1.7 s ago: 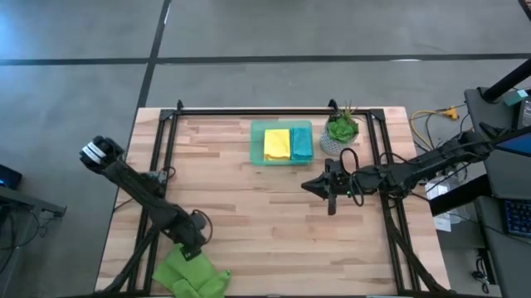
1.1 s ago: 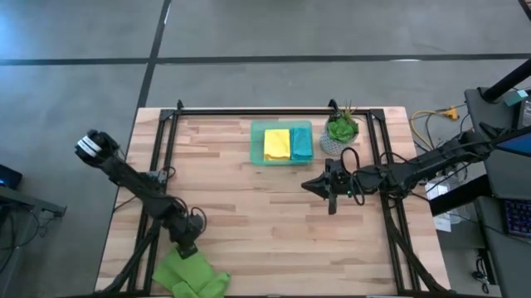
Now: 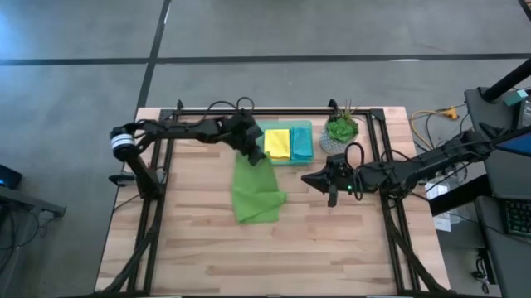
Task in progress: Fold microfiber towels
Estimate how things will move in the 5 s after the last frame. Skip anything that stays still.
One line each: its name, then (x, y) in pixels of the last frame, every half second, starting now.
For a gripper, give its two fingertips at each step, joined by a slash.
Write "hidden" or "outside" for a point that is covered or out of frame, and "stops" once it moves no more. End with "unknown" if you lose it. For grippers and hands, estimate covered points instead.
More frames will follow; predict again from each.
green microfiber towel: (258, 190) (258, 189) (258, 188) (258, 188) (258, 187) (259, 187) (264, 184) (274, 167) (281, 144) (278, 144) (284, 157)
robot's left gripper: (264, 157)/(264, 157) (255, 155)/(259, 162) (242, 190)/(243, 202) (235, 199)/(237, 209) (235, 200)/(238, 210) (243, 198)/(245, 208) (258, 170)/(261, 181) (261, 152)/(264, 167) (264, 134)/(274, 149) (277, 132)/(289, 145) (278, 121)/(291, 133)
robot's right gripper: (301, 178)/(301, 178) (301, 177)/(301, 177) (290, 198)/(290, 198) (285, 211)/(283, 202) (287, 198)/(284, 189) (276, 189)/(276, 189) (269, 163)/(269, 163) (286, 133)/(286, 133) (286, 106)/(286, 106) (286, 102)/(286, 102) (307, 141)/(307, 141)

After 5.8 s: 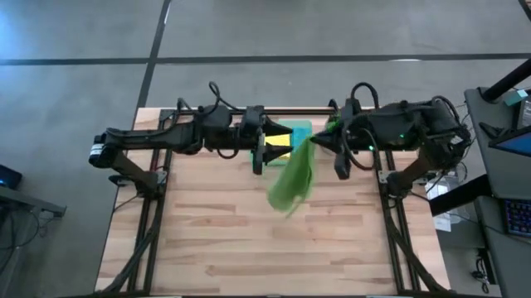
green microfiber towel: (293, 178) (303, 164) (290, 149) (295, 137) (286, 144) (287, 145) (287, 146) (285, 148) (269, 153) (265, 175) (268, 208)
robot's left gripper: (293, 130)/(294, 146) (289, 127)/(297, 143) (284, 144)/(291, 155) (279, 160)/(286, 169) (263, 154)/(272, 162) (272, 164)/(278, 172) (280, 164)/(281, 165) (254, 161)/(254, 161) (214, 138)/(214, 138) (212, 174)/(212, 174) (194, 251)/(194, 251)
robot's right gripper: (312, 140)/(312, 140) (304, 129)/(304, 129) (302, 112)/(302, 112) (301, 102)/(301, 102) (301, 104)/(301, 104) (300, 107)/(300, 107) (300, 107)/(300, 107) (321, 117)/(321, 117) (322, 134)/(322, 134) (320, 167)/(320, 167) (330, 255)/(330, 255)

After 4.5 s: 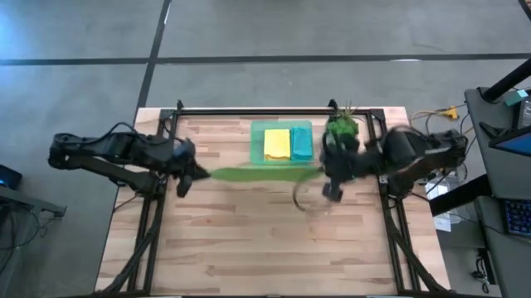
green microfiber towel: (265, 175) (268, 208) (271, 242) (272, 244) (271, 223) (272, 217) stops
robot's left gripper: (212, 174)/(212, 174) (194, 251)/(194, 251) (214, 230)/(214, 230) (222, 206)/(222, 206) (224, 184)/(224, 184) (221, 159)/(225, 165) (219, 200)/(218, 206) (215, 243)/(212, 250) (222, 249)/(221, 256) (221, 256)/(219, 263) (222, 248)/(220, 256)
robot's right gripper: (320, 167)/(320, 167) (330, 255)/(330, 255) (332, 236)/(332, 236) (325, 212)/(325, 212) (319, 188)/(319, 188) (316, 167)/(318, 163) (314, 199)/(315, 191) (320, 254)/(320, 245) (322, 259)/(321, 246) (323, 254)/(322, 249) (322, 253)/(322, 253)

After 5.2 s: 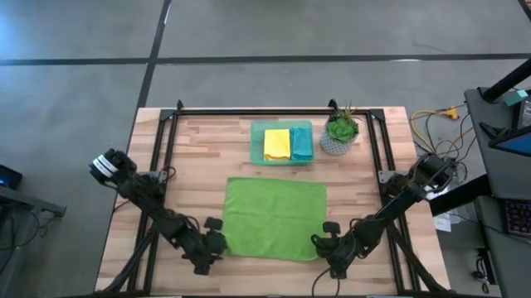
green microfiber towel: (275, 219) (275, 220) (276, 228) (279, 239) (278, 234) (276, 229) (276, 226) (277, 225) (279, 223) (281, 220) (282, 219)
robot's left gripper: (224, 248)/(222, 258) (222, 251)/(222, 251) (219, 260)/(219, 260) (226, 266)/(226, 266) (226, 248)/(226, 248) (222, 224)/(222, 224) (228, 217)/(228, 217) (231, 210)/(231, 210) (232, 204)/(232, 204) (233, 191)/(234, 195) (234, 191)/(236, 199)
robot's right gripper: (321, 256)/(321, 256) (322, 257)/(322, 257) (328, 266)/(328, 266) (336, 265)/(336, 265) (329, 247)/(329, 247) (330, 237)/(330, 237) (327, 224)/(327, 224) (329, 221)/(329, 221) (329, 217)/(329, 217) (334, 211)/(335, 208) (322, 206)/(324, 198)

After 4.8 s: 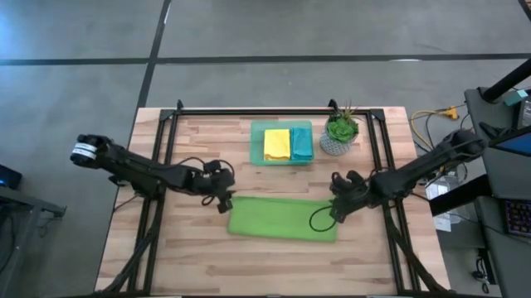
robot's left gripper: (233, 183)/(236, 191) (234, 214)/(232, 223) (231, 228)/(229, 237) (230, 224)/(230, 229) (227, 220)/(229, 224) (227, 216)/(231, 217) (234, 219)/(237, 220) (229, 219)/(230, 220) (226, 217)/(228, 221) (226, 215)/(228, 220) (221, 218)/(222, 223)
robot's right gripper: (330, 201)/(333, 195) (319, 231)/(318, 221) (319, 245)/(318, 232) (304, 238)/(305, 226) (304, 240)/(306, 229) (303, 241)/(304, 230) (302, 242)/(303, 231) (304, 243)/(305, 231) (319, 247)/(318, 235) (324, 252)/(322, 240) (324, 249)/(323, 239)

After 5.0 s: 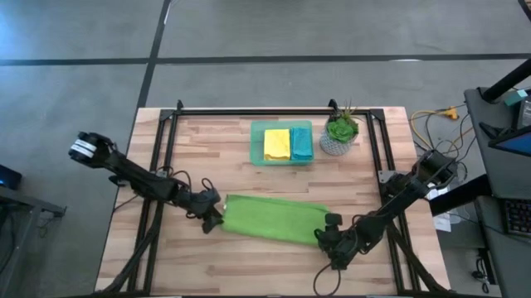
robot's left gripper: (221, 218)/(222, 223) (219, 213)/(220, 220) (234, 225)/(230, 235) (230, 227)/(227, 236) (225, 225)/(224, 231) (225, 229)/(225, 230) (225, 230)/(225, 231) (225, 236)/(225, 237) (224, 235)/(224, 236) (226, 227)/(226, 227) (232, 217)/(232, 218)
robot's right gripper: (324, 249)/(323, 239) (324, 248)/(323, 240) (323, 249)/(323, 240) (323, 249)/(323, 241) (323, 249)/(323, 241) (322, 256)/(321, 247) (324, 254)/(324, 251) (320, 259)/(320, 259) (322, 255)/(322, 255) (328, 243)/(328, 243) (329, 232)/(329, 232)

